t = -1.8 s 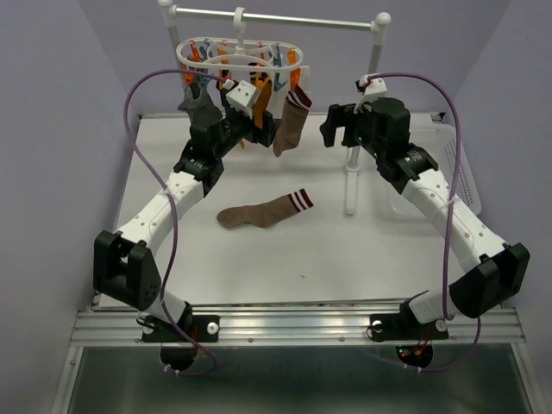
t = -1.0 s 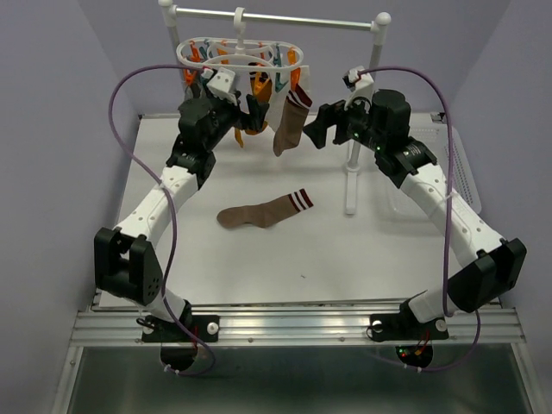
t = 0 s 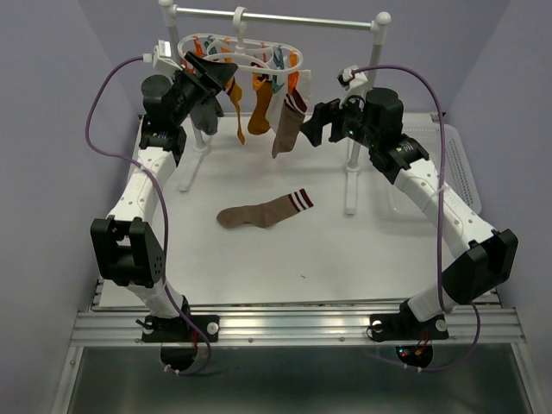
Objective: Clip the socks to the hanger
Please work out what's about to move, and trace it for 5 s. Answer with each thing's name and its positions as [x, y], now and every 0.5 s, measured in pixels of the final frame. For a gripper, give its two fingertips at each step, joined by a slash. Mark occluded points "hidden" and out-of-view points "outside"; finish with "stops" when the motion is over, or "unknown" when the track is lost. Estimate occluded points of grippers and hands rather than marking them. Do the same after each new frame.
robot's left gripper: [223, 77]/[235, 65] [223, 70]/[231, 59] [224, 61]/[227, 56] [225, 58]/[227, 54] stops
robot's right gripper: [299, 126]/[324, 114] [299, 126]/[323, 112] [298, 128]/[321, 112] [288, 124]/[308, 101] [278, 131]/[288, 100] [271, 118]/[282, 86] [272, 108]/[282, 84] [276, 95]/[282, 82] [272, 96]/[276, 87] [270, 93]/[278, 76] [280, 108]/[296, 94]

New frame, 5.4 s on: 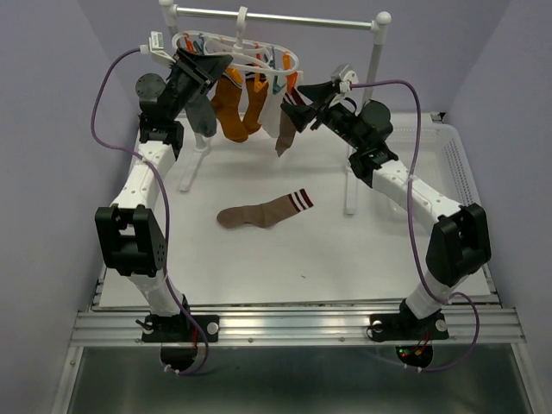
white oval clip hanger: [236, 56] [238, 57] [239, 58] [244, 59] [248, 59] [250, 57] [249, 57] [248, 57] [247, 56] [246, 56] [242, 55]
robot's left gripper: [228, 60]/[231, 56] [230, 80]/[238, 70] [197, 84]/[220, 78] [187, 77]/[212, 67] [195, 73]/[218, 62] [202, 69]/[218, 60] [201, 67]/[216, 59] [199, 67]/[214, 59] [199, 67]/[213, 59] stops
robot's right gripper: [282, 102]/[298, 87] [296, 88]/[320, 78] [304, 97]/[334, 85] [289, 99]/[313, 91] [285, 81]/[311, 83] [290, 57]/[319, 60] [288, 57]/[316, 60] [289, 61]/[314, 63] [283, 58]/[306, 60] [279, 60]/[300, 60] [280, 58]/[297, 57]

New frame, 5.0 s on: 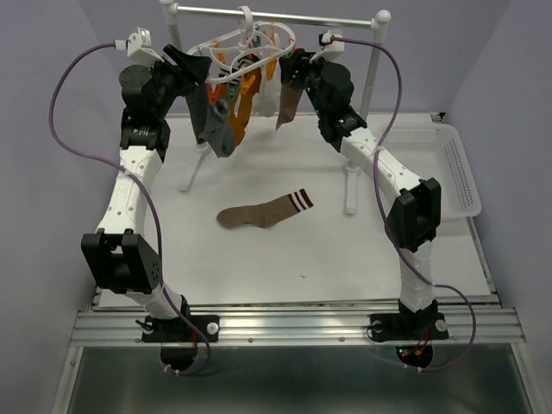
robot's left gripper: [196, 65]/[209, 58] [191, 64]/[205, 57] [185, 65]/[197, 58] [185, 65]/[197, 58] [187, 67]/[198, 60] [188, 66]/[199, 60] [188, 65]/[198, 59] [186, 67]/[205, 58] [165, 94]/[191, 88] [174, 121]/[203, 122] [202, 104]/[227, 102]
robot's right gripper: [280, 58]/[297, 57] [275, 57]/[293, 56] [273, 66]/[291, 64] [271, 72]/[288, 69] [270, 60]/[286, 57] [270, 59]/[285, 56] [276, 56]/[281, 55] [280, 54]/[285, 54] [281, 54]/[287, 55] [278, 64]/[284, 64] [282, 70]/[288, 70]

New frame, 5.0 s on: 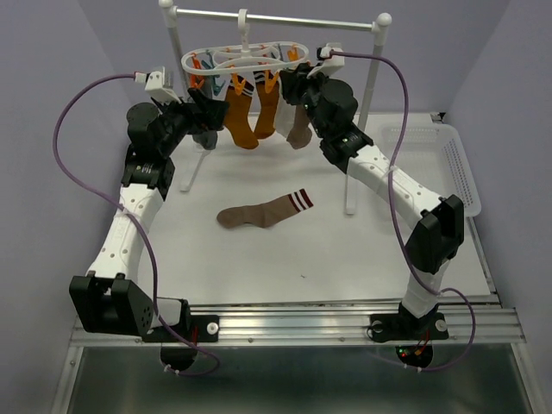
brown sock with striped cuff: [263, 212] [263, 212] [263, 212] [263, 212] [263, 212] [264, 212] [264, 209] [267, 200] [264, 178] [260, 155] [264, 144]
robot's left gripper: [202, 104]/[227, 102] [205, 124]/[233, 132] [268, 176]/[287, 191] [276, 171]/[294, 187] [284, 182]/[298, 200] [282, 187]/[296, 204] [294, 194]/[294, 194] [289, 193]/[289, 193] [276, 164]/[276, 164] [260, 138]/[260, 138] [264, 126]/[264, 126]
robot's right gripper: [282, 70]/[288, 70] [276, 76]/[282, 75] [276, 77]/[282, 76] [276, 78]/[282, 77] [275, 80]/[281, 79] [276, 81]/[282, 80] [278, 83]/[284, 82] [281, 83]/[287, 82] [281, 83]/[287, 82] [278, 84]/[283, 82] [275, 84]/[280, 83]

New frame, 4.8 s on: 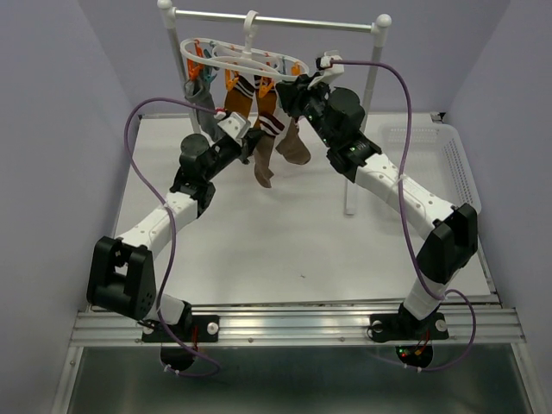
robot's left gripper: [263, 130]/[263, 130] [264, 118]/[264, 118] [267, 123]/[267, 123] [273, 125]/[273, 125] [273, 124]/[273, 124] [272, 123]/[272, 123] stops
robot's right gripper: [275, 84]/[281, 83] [274, 85]/[279, 84] [273, 85]/[278, 84] [273, 85]/[278, 84] [271, 86]/[276, 85] [271, 86]/[276, 85] [272, 86]/[277, 85] [275, 87]/[280, 86] [274, 88]/[279, 87] [271, 90]/[283, 87] [263, 95]/[290, 89]

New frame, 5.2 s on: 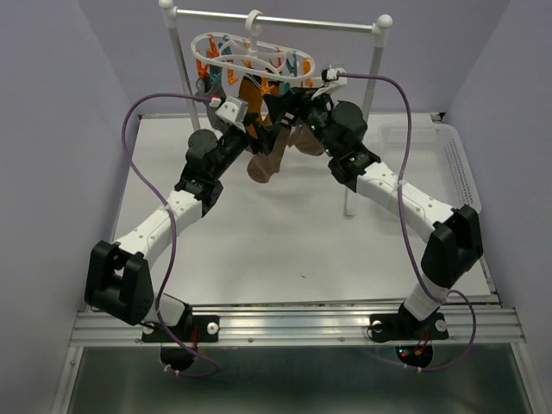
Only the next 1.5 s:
brown sock with striped cuff: [271, 148] [284, 122] [289, 115] [295, 108]
robot's left gripper: [258, 114]/[281, 125] [237, 123]/[266, 129] [164, 182]/[189, 165] [157, 193]/[178, 171]
robot's right gripper: [265, 93]/[293, 88] [289, 105]/[320, 97] [373, 151]/[403, 161] [393, 169]/[422, 185]

